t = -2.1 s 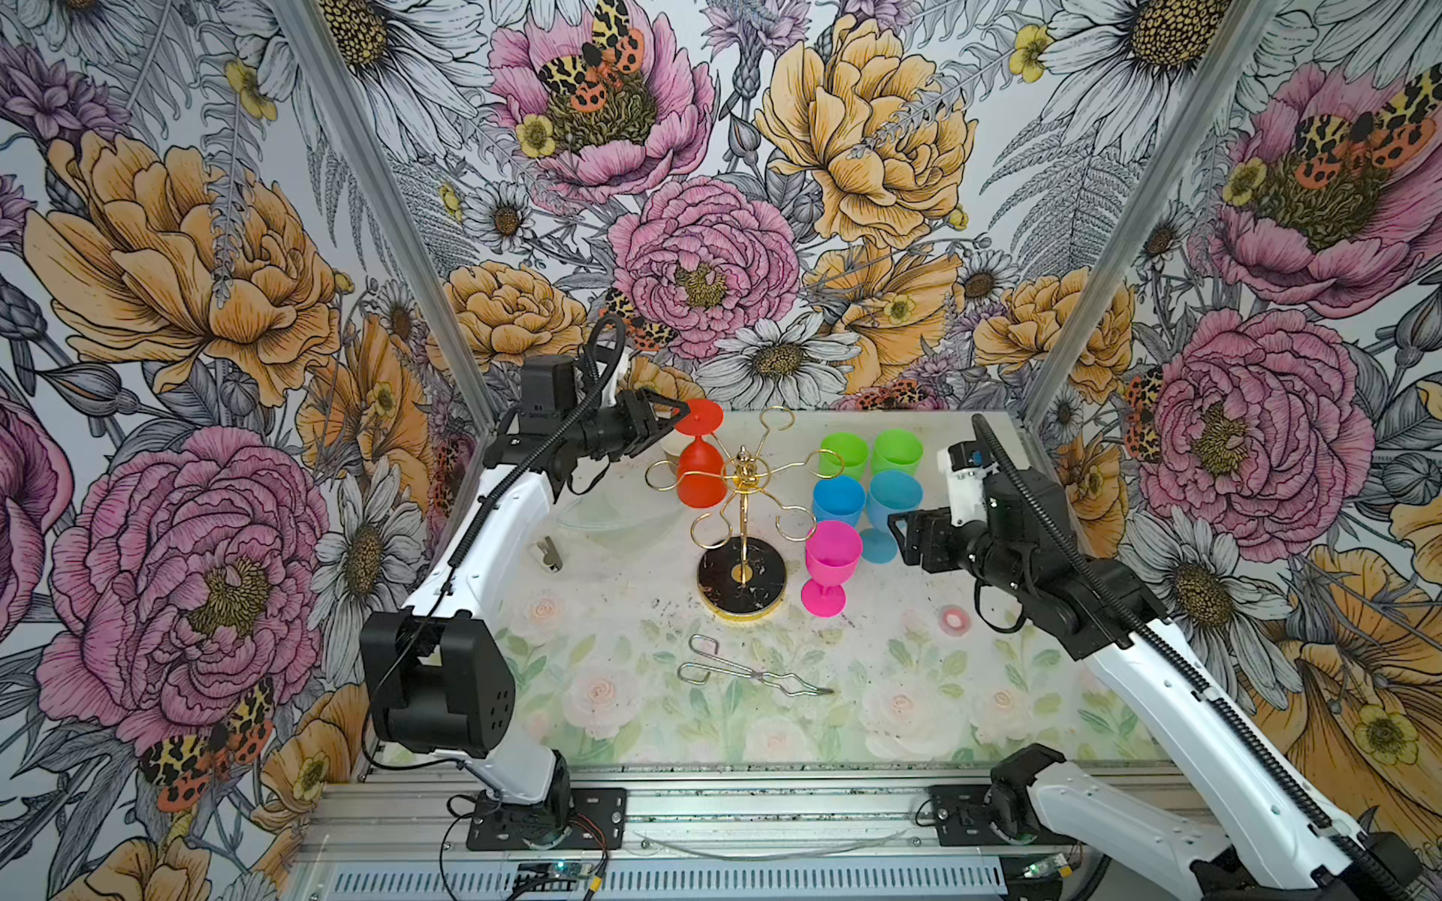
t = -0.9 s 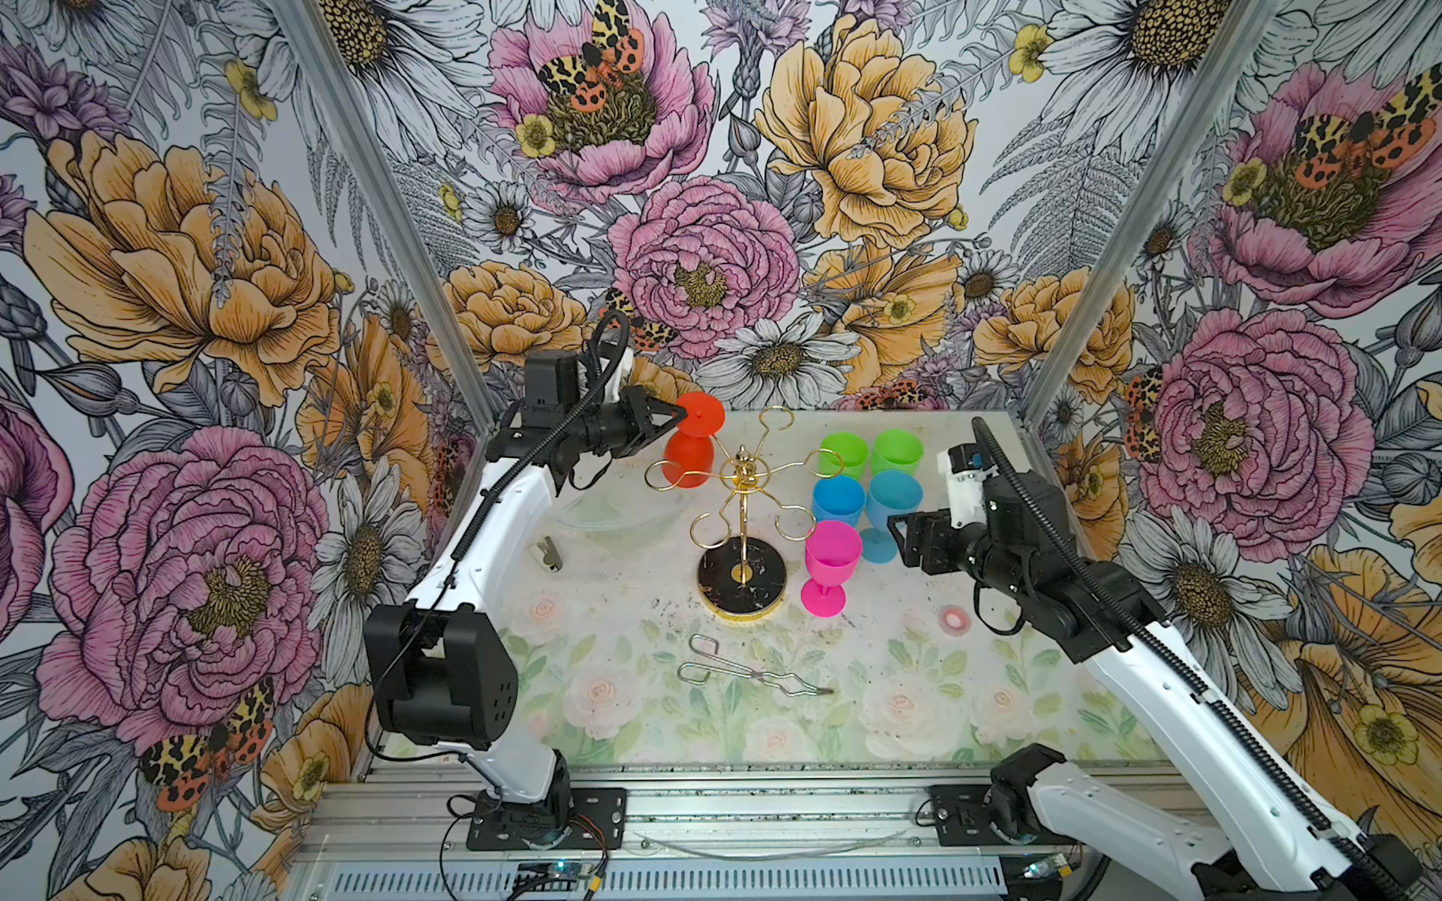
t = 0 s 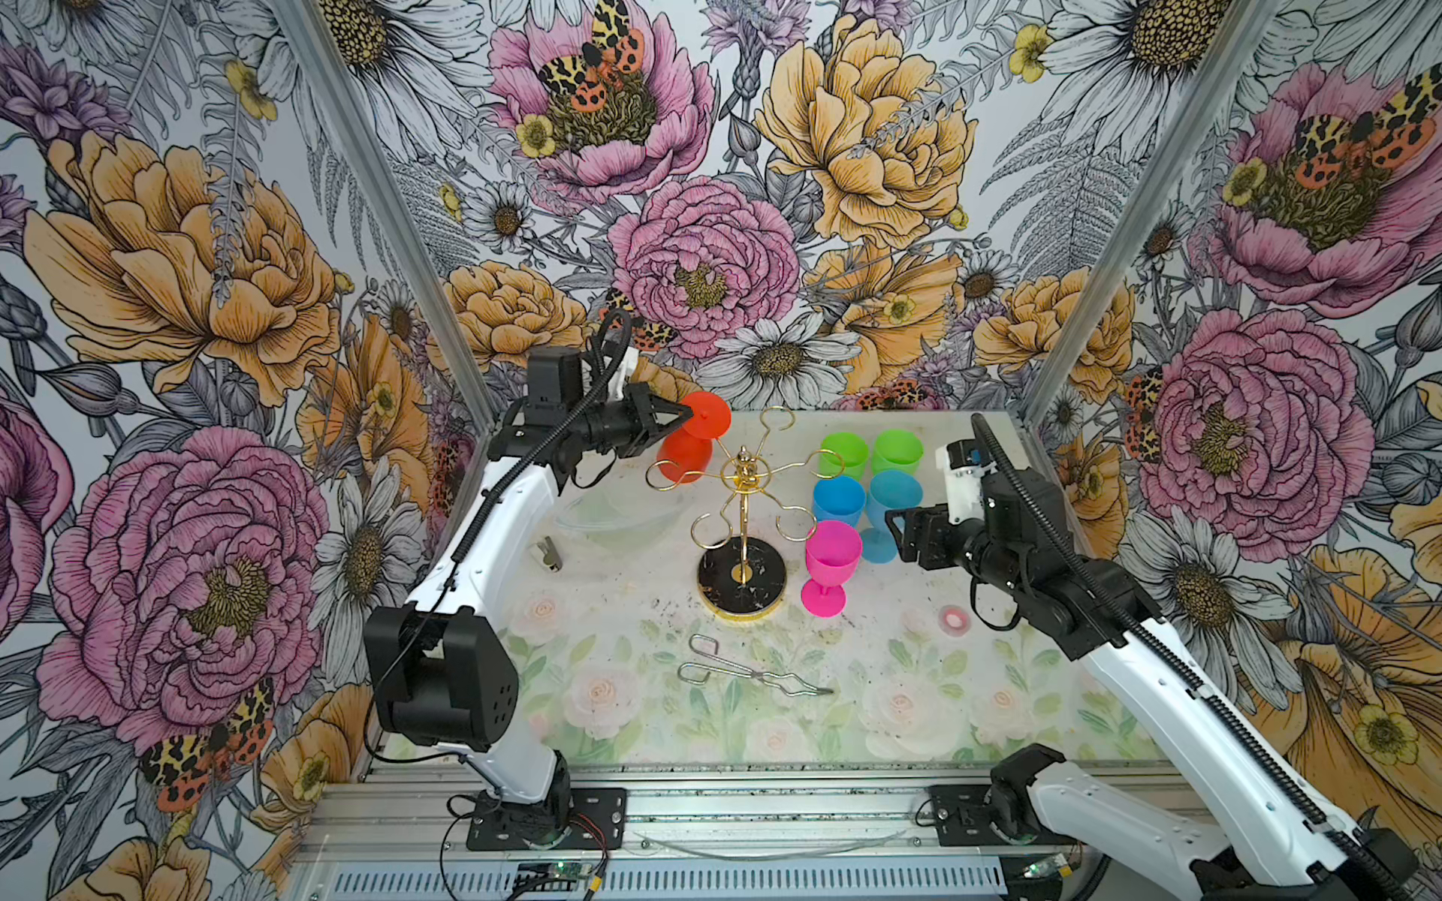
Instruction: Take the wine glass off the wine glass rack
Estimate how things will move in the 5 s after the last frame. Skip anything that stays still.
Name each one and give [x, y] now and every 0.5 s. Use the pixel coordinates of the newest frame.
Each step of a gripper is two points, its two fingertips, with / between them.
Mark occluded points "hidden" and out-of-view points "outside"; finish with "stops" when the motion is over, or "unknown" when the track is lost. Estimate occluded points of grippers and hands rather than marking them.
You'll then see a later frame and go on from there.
red wine glass: [689, 439] [698, 442] [708, 442] [722, 432] [706, 405] [670, 368] [619, 397] [622, 483] [643, 568] [739, 630] [829, 627]
robot's left gripper: [691, 413]/[691, 412] [693, 412]/[693, 411] [706, 417]/[707, 415] [712, 409]/[713, 408] [723, 383]/[724, 381] [676, 338]/[676, 337] [585, 355]/[587, 354] [578, 453]/[579, 452] [642, 560]/[644, 560] [739, 633]/[740, 634] [834, 641]/[835, 642]

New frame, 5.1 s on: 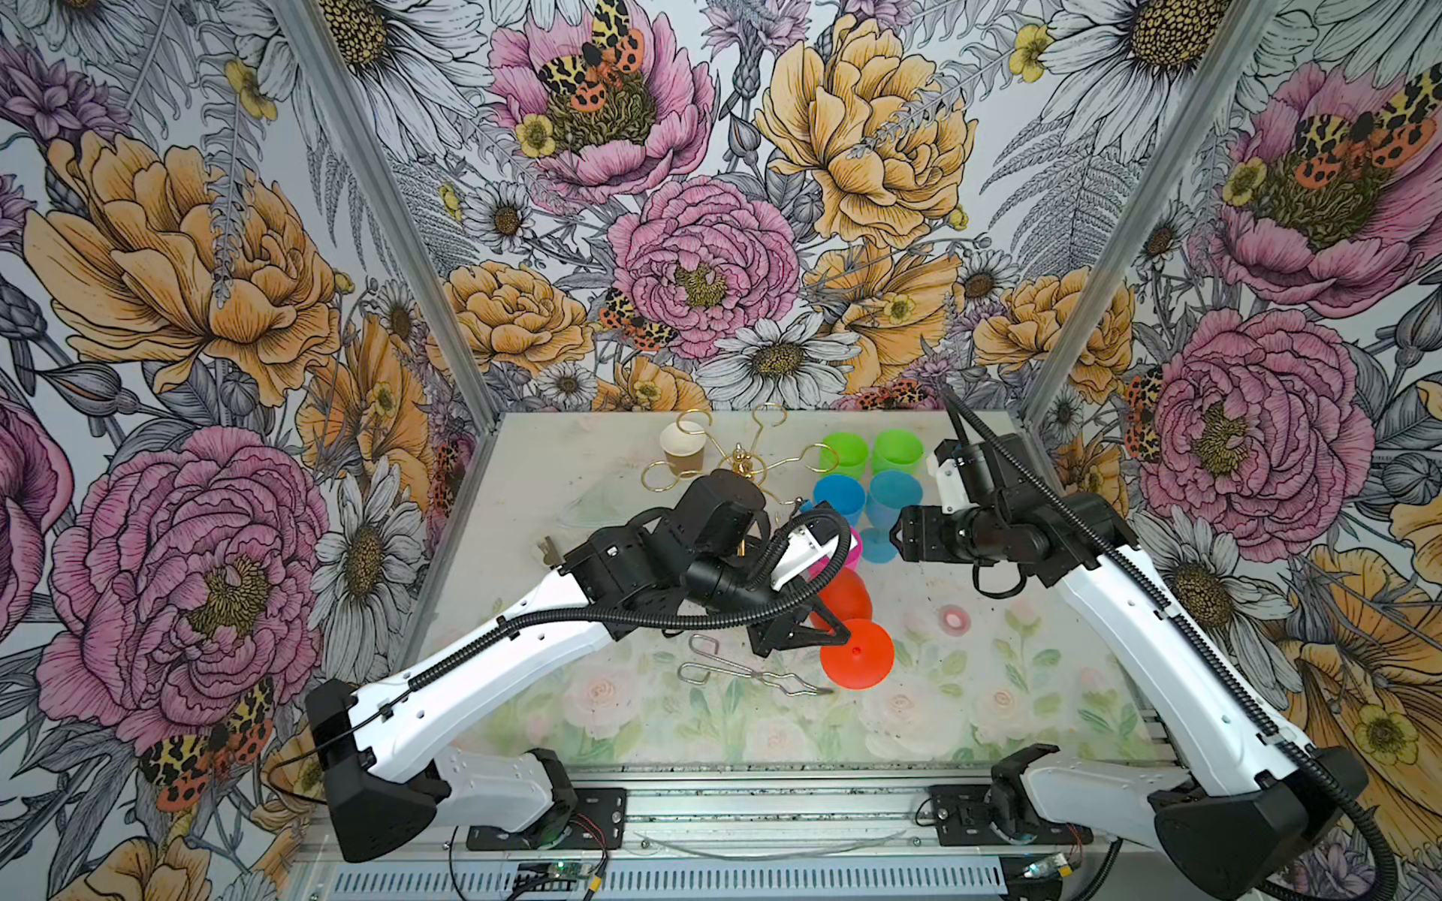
red wine glass: [847, 626] [860, 600] [872, 574] [870, 572] [876, 561] [882, 560] [887, 559] [876, 540] [876, 573] [887, 569] [901, 553]
robot's left gripper: [845, 638]/[846, 639] [868, 646]/[868, 649] [853, 651]/[853, 654] [845, 631]/[845, 634] [842, 628]/[841, 630] [847, 623]/[846, 624] [844, 622]/[843, 624] [844, 616]/[830, 635] [786, 551]/[808, 608] [688, 525]/[745, 578] [587, 514]/[659, 536]
robot's right gripper: [894, 535]/[942, 537] [922, 516]/[967, 525] [930, 492]/[963, 502] [925, 506]/[951, 514] [920, 512]/[940, 519] [915, 523]/[926, 527] [918, 526]/[921, 528] [921, 528]/[923, 528] [909, 561]/[910, 561] [952, 566]/[953, 566] [941, 538]/[942, 538]

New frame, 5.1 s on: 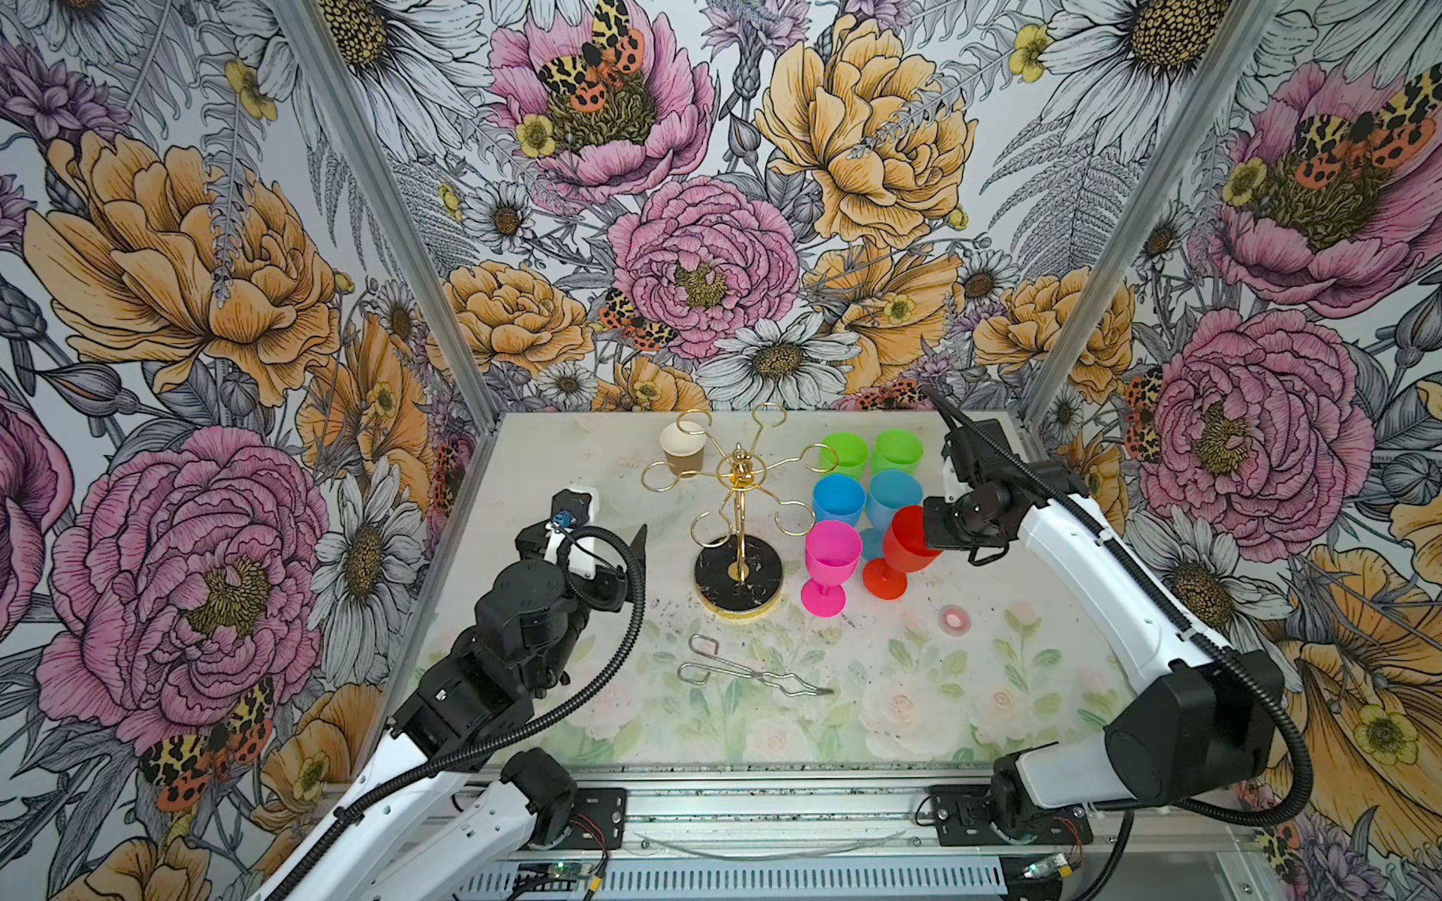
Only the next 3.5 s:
robot's left gripper: [570, 514]/[643, 528] [526, 523]/[597, 521] [530, 523]/[599, 521] [531, 517]/[599, 515] [533, 510]/[599, 507] [515, 517]/[577, 505] [530, 535]/[587, 524] [540, 527]/[595, 520]
robot's right gripper: [939, 535]/[940, 535] [930, 542]/[931, 542] [926, 546]/[928, 546] [917, 548]/[928, 548] [913, 500]/[955, 501] [975, 477]/[1041, 488] [975, 532]/[1034, 550] [972, 512]/[1029, 529]

